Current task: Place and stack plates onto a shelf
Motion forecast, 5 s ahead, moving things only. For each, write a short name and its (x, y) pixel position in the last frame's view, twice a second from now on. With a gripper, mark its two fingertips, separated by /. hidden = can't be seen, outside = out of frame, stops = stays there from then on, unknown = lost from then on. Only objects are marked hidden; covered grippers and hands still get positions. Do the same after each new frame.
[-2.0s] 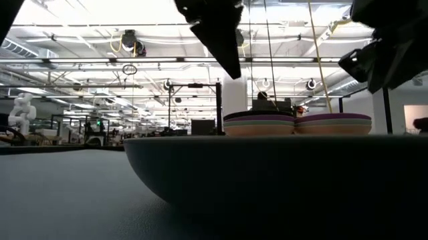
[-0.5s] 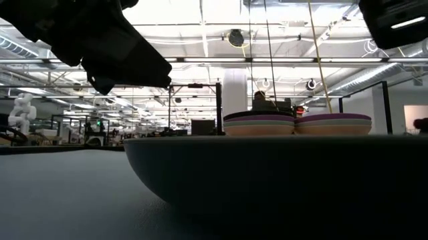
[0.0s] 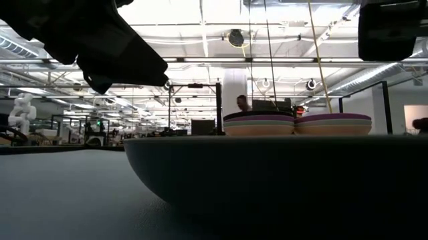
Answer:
black plate: (308, 177) (321, 152) (320, 111) (307, 48) (297, 52) (298, 73) (305, 79) (311, 85) (320, 96) (330, 105) (333, 111)
robot's right gripper: outside outside outside (420, 13)/(419, 13) (350, 33)/(350, 33) (326, 58)/(326, 58) (314, 66)/(314, 66) (320, 77)/(320, 77) (323, 83)/(323, 83) (330, 99)/(330, 99) (332, 106)/(332, 106)

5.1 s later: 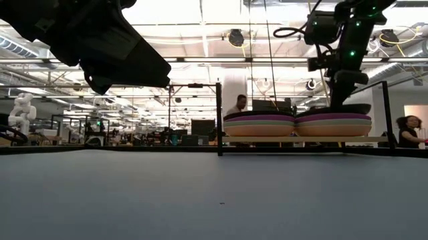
robot's left gripper: (168, 81)/(167, 70) (168, 81)/(168, 70) (168, 81)/(168, 70) (167, 83)/(167, 72) (169, 84)/(170, 74) (178, 83)/(179, 75) (190, 57)/(191, 50) (199, 31)/(199, 31) (186, 45)/(186, 45) (148, 63)/(148, 63) (122, 59)/(122, 58)
robot's right gripper: (334, 108)/(334, 108) (333, 113)/(333, 113) (328, 111)/(328, 111) (330, 111)/(330, 110) (328, 100)/(328, 99) (318, 68)/(317, 71) (308, 49)/(308, 49) (321, 53)/(321, 53) (334, 64)/(334, 64) (348, 78)/(348, 78) (364, 78)/(364, 78)

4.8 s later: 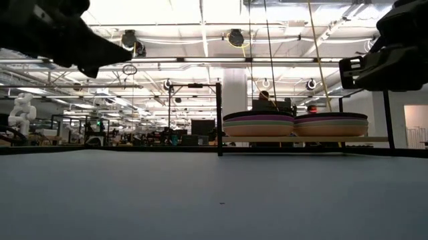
robot's left gripper: (132, 54)/(132, 54) (119, 62)/(119, 62) (116, 67)/(116, 67) (106, 64)/(106, 64) (104, 53)/(104, 53) (111, 45)/(111, 45) (117, 48)/(117, 48) (120, 52)/(120, 52) stops
robot's right gripper: (360, 77)/(360, 77) (372, 96)/(372, 96) (373, 86)/(373, 86) (375, 86)/(375, 86) (376, 87)/(376, 87) (376, 88)/(376, 88) (376, 88)/(376, 88) (376, 91)/(376, 91) (373, 78)/(373, 78) (370, 66)/(370, 66) (370, 48)/(370, 48)

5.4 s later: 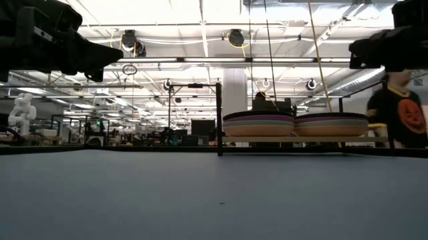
robot's left gripper: (122, 52)/(121, 52) (122, 52)/(122, 52) (122, 53)/(122, 53) (124, 51)/(123, 51) (114, 55)/(114, 55) (108, 59)/(108, 59) (103, 69)/(103, 69) (100, 64)/(100, 64) (100, 61)/(100, 61) (99, 53)/(98, 53) (99, 52)/(99, 52)
robot's right gripper: (356, 57)/(356, 57) (346, 61)/(346, 61) (341, 66)/(341, 66) stops

